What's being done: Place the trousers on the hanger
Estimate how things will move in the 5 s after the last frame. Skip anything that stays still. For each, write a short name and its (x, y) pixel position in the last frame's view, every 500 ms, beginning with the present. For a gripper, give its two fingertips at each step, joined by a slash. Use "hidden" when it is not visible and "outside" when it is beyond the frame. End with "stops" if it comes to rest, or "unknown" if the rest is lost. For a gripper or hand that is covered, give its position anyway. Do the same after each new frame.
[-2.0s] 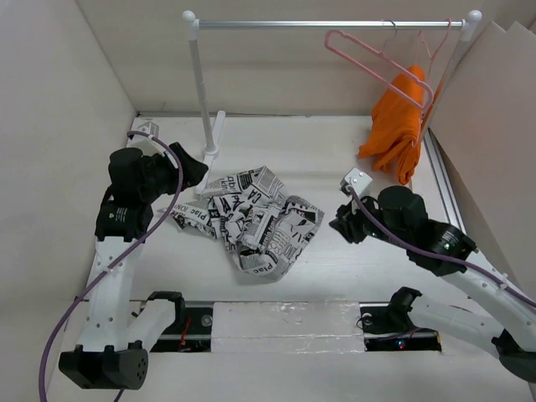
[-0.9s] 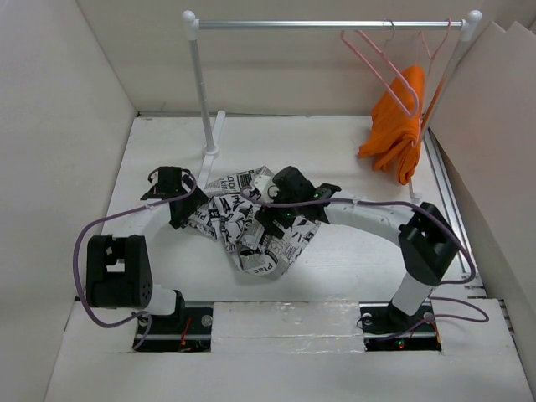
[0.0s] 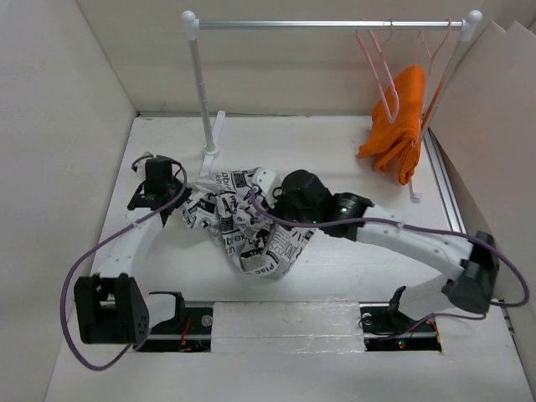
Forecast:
newspaper-print trousers: (250, 218) (255, 208) (268, 239) (279, 233) stops
robot's left gripper: (185, 195)/(188, 192) (107, 148)/(109, 144) (136, 198)/(146, 185) (145, 201)/(166, 179) (178, 220)/(198, 202) (174, 238)/(190, 216) (148, 216)/(165, 191) (165, 215)/(170, 210) (147, 236)/(155, 225) (157, 211)/(174, 196) (160, 204)/(162, 202)
robot's right gripper: (268, 214)/(268, 214) (367, 153)/(367, 153) (378, 181)/(378, 181) (378, 200)/(378, 200) (366, 228)/(385, 229) (399, 221)/(399, 221) (325, 216)/(325, 216) (285, 260)/(292, 250) (302, 268)/(311, 258) (303, 267)/(311, 257) (302, 272)/(309, 261)

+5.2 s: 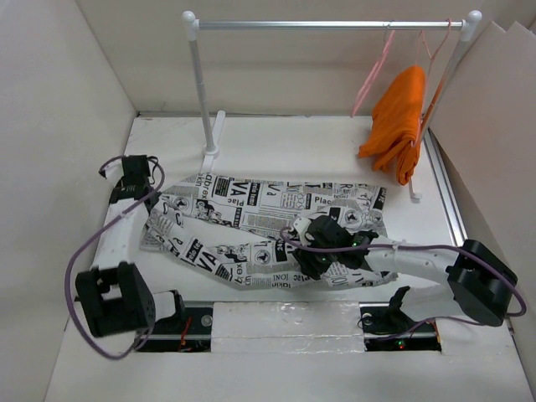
newspaper-print trousers: (275, 233) (273, 233) (271, 234) (271, 235) (270, 232) (286, 233) (295, 235) stops
robot's left gripper: (145, 205)/(147, 203) (125, 245)/(136, 216) (154, 219)/(165, 201) (167, 215)/(169, 213) (153, 184)/(155, 182) (151, 179)/(153, 177) (139, 190)/(162, 170) (152, 213)/(168, 194) (155, 216)/(166, 195) (147, 198)/(149, 196) (130, 176)/(132, 173)
robot's right gripper: (302, 273)/(310, 262) (312, 264)/(321, 253) (319, 257)/(322, 252) (328, 239)/(339, 230) (367, 215)/(387, 219) (392, 215)/(392, 215) (413, 202)/(427, 209) (328, 228)/(336, 222) (251, 217)/(258, 206) (264, 213)/(264, 213) (274, 225)/(274, 225)

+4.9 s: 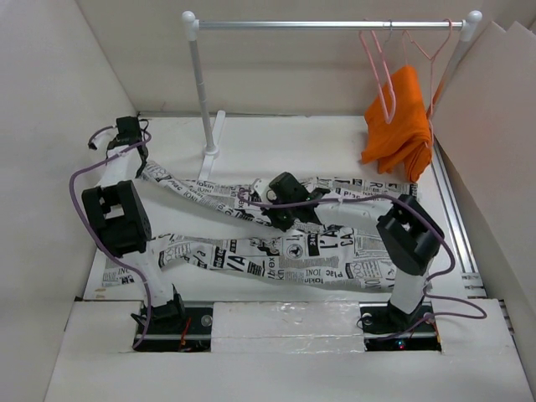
robot's left gripper: (132, 175)/(133, 172) (121, 196)/(130, 179) (157, 162)/(170, 152) (160, 177)/(165, 175) (155, 179)/(157, 178) (159, 177)/(164, 174) (157, 173)/(159, 172) (126, 147)/(128, 145) (160, 186)/(171, 178) (157, 181)/(161, 178) (157, 161)/(159, 159)
robot's right gripper: (274, 225)/(274, 225) (275, 231)/(275, 231) (273, 235)/(273, 235) (272, 235)/(272, 235) (271, 217)/(271, 217) (270, 217)/(270, 217) (276, 215)/(276, 215) (269, 220)/(269, 220) (269, 232)/(269, 232) (274, 237)/(274, 237) (273, 230)/(273, 230)

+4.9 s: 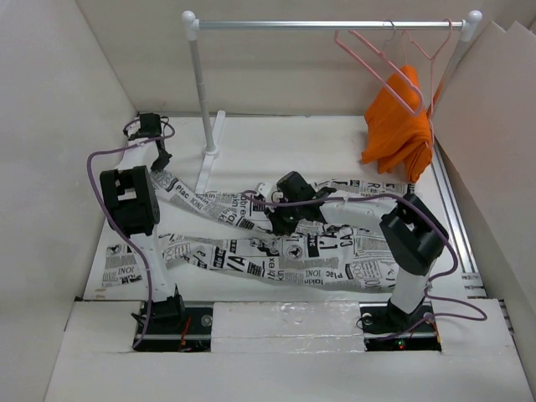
newspaper-print trousers: (291, 237) (290, 237) (286, 238) (286, 238) (285, 237) (285, 235) (286, 232) (286, 231) (287, 231) (299, 228) (322, 224)
robot's left gripper: (159, 170)/(161, 168) (115, 203)/(116, 200) (121, 219)/(131, 196) (127, 220)/(140, 204) (134, 209)/(135, 207) (122, 154)/(124, 151) (134, 183)/(151, 163) (212, 184)/(223, 178) (210, 194)/(220, 189) (210, 196)/(222, 190) (193, 200)/(214, 188)
robot's right gripper: (274, 233)/(274, 233) (273, 232)/(273, 232) (275, 225)/(275, 225) (277, 226)/(278, 224) (281, 221)/(285, 215) (316, 193)/(320, 191) (382, 188)/(395, 190) (407, 209)/(422, 217) (397, 208)/(401, 210) (423, 193)/(423, 193) (431, 182)/(446, 189)

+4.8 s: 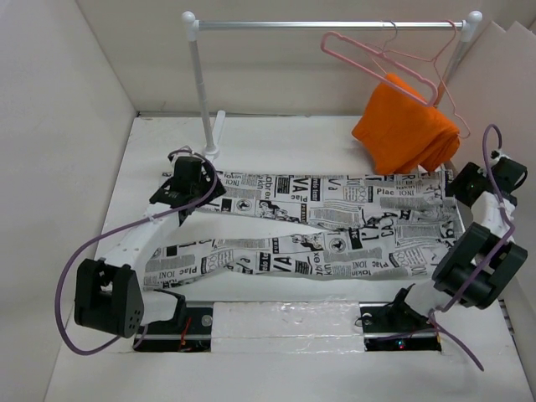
robot's left gripper: (199, 198)/(221, 188) (194, 198)/(196, 196) (173, 239)/(190, 221) (166, 255)/(176, 240) (179, 246)/(180, 242) (178, 219)/(180, 216) (162, 201)/(163, 198) (159, 235)/(161, 231) (151, 209)/(156, 202) (168, 250)/(180, 228) (176, 250)/(177, 247)
robot's right gripper: (446, 187)/(458, 194) (379, 203)/(379, 203) (304, 251)/(309, 244) (293, 267)/(297, 259) (306, 239)/(310, 230) (319, 228)/(324, 220) (322, 229)/(326, 222) (319, 241)/(319, 241) (309, 253)/(310, 250) (300, 266)/(305, 253) (300, 251)/(300, 251)

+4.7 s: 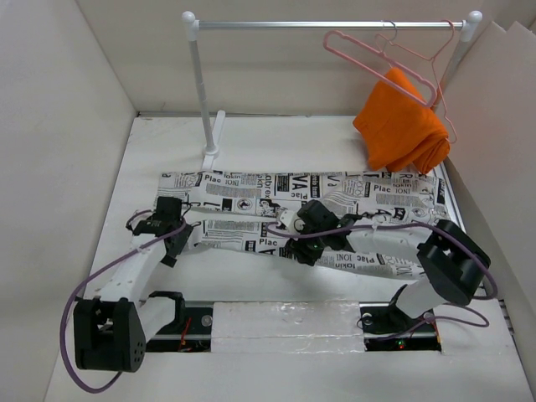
newspaper-print trousers: (320, 220) (317, 222) (314, 223) (313, 224) (313, 223) (313, 219) (312, 219) (312, 219) (312, 219) (310, 220) (308, 222)
robot's left gripper: (173, 258)/(185, 237) (166, 232)/(168, 230) (145, 225)/(168, 204) (150, 228)/(170, 208) (180, 245)/(184, 241) (175, 239)/(177, 237) (175, 211)/(183, 205) (253, 215)/(266, 214) (241, 230)/(261, 230) (237, 237)/(242, 236) (235, 242)/(242, 241)
robot's right gripper: (298, 261)/(302, 252) (303, 248)/(303, 248) (303, 256)/(308, 246) (295, 255)/(302, 241) (290, 250)/(291, 248) (289, 223)/(289, 223) (300, 222)/(300, 222) (388, 219)/(403, 222) (432, 245)/(447, 257) (436, 250)/(440, 253) (442, 220)/(459, 228)

